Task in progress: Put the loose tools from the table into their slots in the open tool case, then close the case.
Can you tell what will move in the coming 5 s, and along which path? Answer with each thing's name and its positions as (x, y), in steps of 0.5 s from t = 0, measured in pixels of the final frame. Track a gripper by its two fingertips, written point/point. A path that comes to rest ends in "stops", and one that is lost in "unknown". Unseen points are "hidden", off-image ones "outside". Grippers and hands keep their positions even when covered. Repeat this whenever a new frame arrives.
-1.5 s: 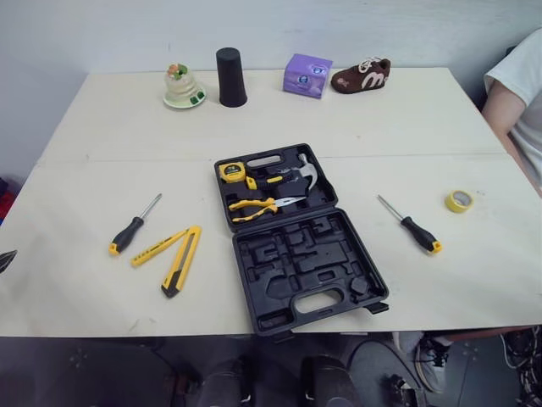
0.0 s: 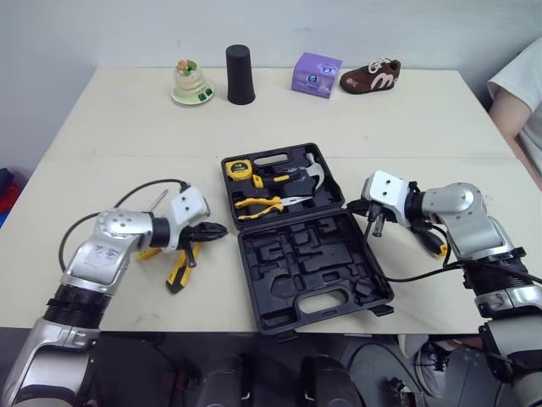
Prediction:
black plastic tool case: (302, 239) (304, 241) (306, 244) (304, 244) (300, 245) (292, 246) (293, 246) (293, 246) (290, 246) (293, 246) (298, 245)
black and yellow flathead screwdriver: (141, 222) (147, 220) (154, 218) (152, 218) (144, 222) (135, 228) (136, 227) (134, 226) (127, 228) (190, 215) (265, 223)
black and yellow Phillips screwdriver: (422, 231) (427, 233) (433, 236) (430, 235) (426, 234) (415, 231) (417, 231) (417, 231) (413, 230) (417, 231) (423, 233)
yellow voltage tester pen: (164, 242) (170, 240) (176, 237) (174, 239) (169, 242) (160, 247) (162, 246) (161, 246) (157, 248) (161, 246) (166, 243)
yellow utility knife: (186, 258) (191, 255) (196, 252) (195, 253) (191, 256) (183, 261) (185, 260) (184, 260) (180, 262) (184, 260) (188, 258)
left gripper: (227, 228)/(228, 232) (236, 226)/(236, 231) (245, 224)/(245, 229) (190, 208)/(197, 220) (35, 227)/(59, 244) (0, 238)/(37, 254) (64, 238)/(101, 248) (103, 236)/(131, 244) (114, 233)/(129, 241) (181, 216)/(187, 229) (253, 217)/(255, 232)
right gripper: (346, 204)/(347, 208) (351, 214)/(352, 217) (356, 223)/(357, 227) (408, 219)/(402, 234) outside (540, 244)/(505, 264) (456, 216)/(427, 251) (400, 205)/(378, 251) (379, 211)/(361, 261) (386, 212)/(369, 260) (402, 225)/(385, 269)

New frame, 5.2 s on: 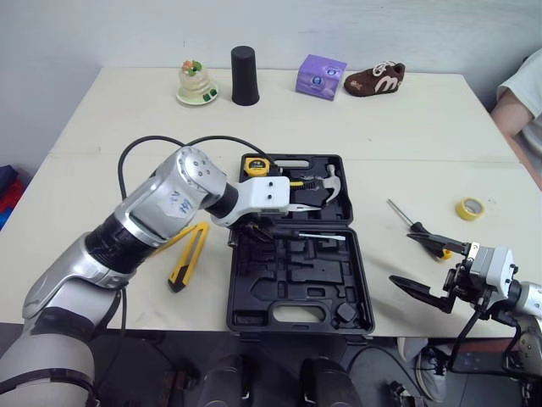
black and yellow flathead screwdriver: (285, 234) (276, 234) (276, 235) (278, 236) (278, 236) (279, 236) (279, 237) (275, 243) (272, 243) stops
left gripper: (273, 226)/(274, 240) (268, 226)/(267, 241) (272, 227)/(272, 244) (281, 227)/(282, 241) (295, 223)/(293, 231) (296, 225)/(295, 230) (290, 232)/(289, 237) (289, 239)/(287, 244) (196, 208)/(211, 230) (61, 235)/(99, 252) (59, 228)/(99, 246)
right gripper: (406, 235)/(389, 277) (407, 245)/(389, 289) (404, 246)/(386, 290) (403, 245)/(385, 289) (404, 246)/(387, 290) (407, 244)/(389, 288) (410, 241)/(392, 286) (411, 243)/(391, 288) (498, 250)/(462, 278) outside (539, 231)/(492, 246)

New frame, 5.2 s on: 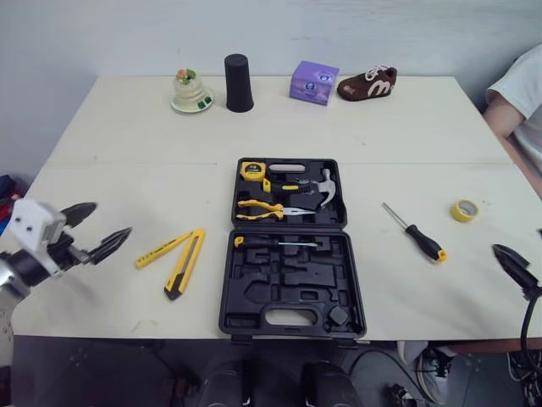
black and yellow Phillips screwdriver: (418, 237) (415, 233) (412, 230) (411, 229) (412, 230) (411, 228) (404, 222) (344, 220) (300, 248) (297, 254) (303, 254)
yellow voltage tester pen: (163, 250) (162, 250) (160, 250) (160, 250) (161, 250) (160, 250) (154, 253) stops
left gripper: (97, 204)/(132, 228) (148, 222)/(169, 257) (200, 239)/(205, 287) (220, 245)/(219, 298) (218, 246)/(218, 298) (218, 248)/(218, 299) (217, 246)/(218, 296) (197, 240)/(202, 288) (181, 251)/(189, 297) (178, 256)/(187, 301) (178, 259)/(187, 303)
right gripper: (539, 231)/(492, 246) (492, 235)/(461, 248) (445, 238)/(431, 250) (429, 240)/(414, 254) (430, 239)/(409, 256) (425, 234)/(408, 248) (415, 226)/(404, 238) (359, 215)/(355, 235) (314, 237)/(311, 255) (308, 244)/(305, 260) (310, 246)/(308, 260)

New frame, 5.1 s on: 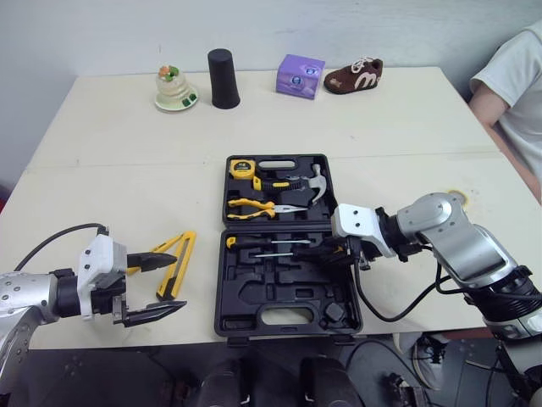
left gripper: (178, 259)/(187, 303) (179, 252)/(189, 296) (186, 248)/(196, 293) (184, 250)/(195, 293) (182, 249)/(193, 291) (161, 251)/(172, 290) (60, 266)/(72, 291) (2, 269)/(29, 282) (42, 258)/(84, 273) (112, 252)/(137, 276) (135, 243)/(156, 269)
right gripper: (310, 246)/(308, 261) (317, 233)/(317, 271) (297, 239)/(296, 253) (291, 248)/(291, 255) (294, 247)/(293, 255) (296, 246)/(295, 255) outside outside (476, 224)/(444, 251) (397, 205)/(380, 247) (364, 210)/(357, 262)

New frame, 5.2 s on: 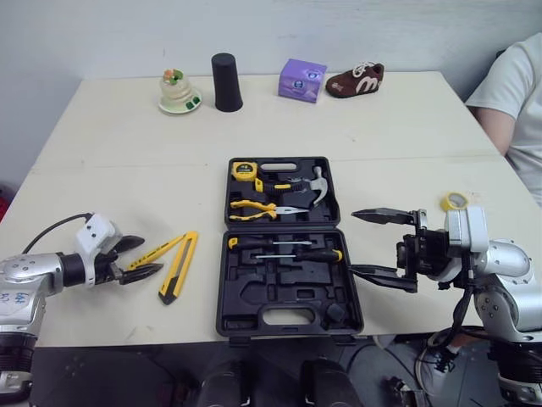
black plastic tool case: (286, 249) (288, 249) (290, 249) (291, 248) (294, 247) (296, 246) (296, 246) (295, 246) (297, 246) (297, 247) (293, 250)
black and yellow flathead screwdriver: (262, 242) (264, 242) (266, 242) (268, 242) (270, 242) (272, 241) (271, 241) (271, 240) (272, 240) (273, 241) (269, 245)
yellow voltage tester pen: (155, 254) (193, 256) (232, 257) (270, 259) (270, 264) (268, 264) (268, 264) (267, 265) (269, 265) (270, 266) (266, 269)
yellow utility knife: (179, 268) (180, 267) (181, 266) (182, 265) (185, 262) (188, 260) (187, 260) (187, 260) (189, 260) (191, 262) (189, 266)
left gripper: (145, 240)/(163, 265) (184, 243)/(196, 265) (222, 247)/(228, 265) (261, 250)/(261, 265) (263, 257)/(262, 271) (265, 253)/(264, 272) (272, 236)/(270, 271) (267, 243)/(265, 264) (270, 258)/(268, 264) (271, 261)/(270, 266) (269, 264)/(267, 268)
right gripper: (351, 213)/(348, 268) (361, 216)/(357, 269) (371, 219)/(365, 270) (380, 222)/(373, 271) (378, 224)/(371, 274) (374, 226)/(366, 276) (370, 228)/(361, 277) (367, 228)/(358, 277) stops

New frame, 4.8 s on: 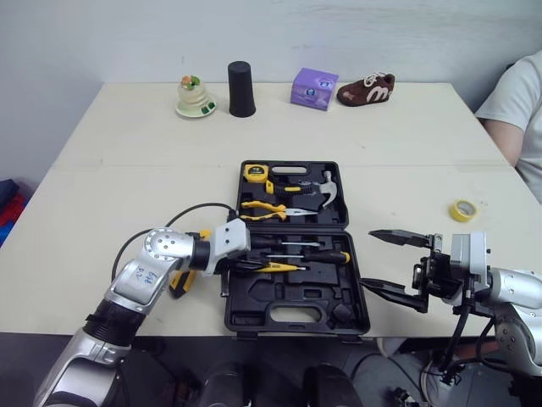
black plastic tool case: (295, 248) (291, 254) (290, 252) (284, 251) (281, 251) (283, 250) stops
black and yellow flathead screwdriver: (271, 242) (267, 248) (266, 245) (259, 245) (256, 246) (259, 245) stops
black and yellow Phillips screwdriver: (313, 257) (309, 260) (308, 259) (303, 258) (300, 258) (303, 258) stops
yellow voltage tester pen: (268, 267) (263, 272) (263, 272) (258, 272) (255, 273) (258, 272) stops
yellow utility knife: (190, 264) (188, 270) (184, 269) (176, 271) (172, 273) (175, 270) (178, 269) (184, 267) (171, 248) (198, 251) (260, 276)
left gripper: (269, 262)/(268, 266) (268, 266)/(266, 271) (157, 224)/(181, 243) (28, 252)/(68, 263) (51, 250)/(95, 259) (120, 238)/(161, 262) (157, 252)/(189, 276) (174, 262)/(195, 277) (161, 247)/(179, 259) (187, 248)/(199, 264) (249, 266)/(250, 288)
right gripper: (368, 232)/(358, 281) (367, 231)/(357, 278) (483, 239)/(451, 271) outside (485, 212)/(451, 239) (411, 197)/(392, 240) (373, 206)/(365, 255) (363, 215)/(359, 264) (375, 220)/(367, 267) (390, 232)/(380, 278) (404, 248)/(392, 295)

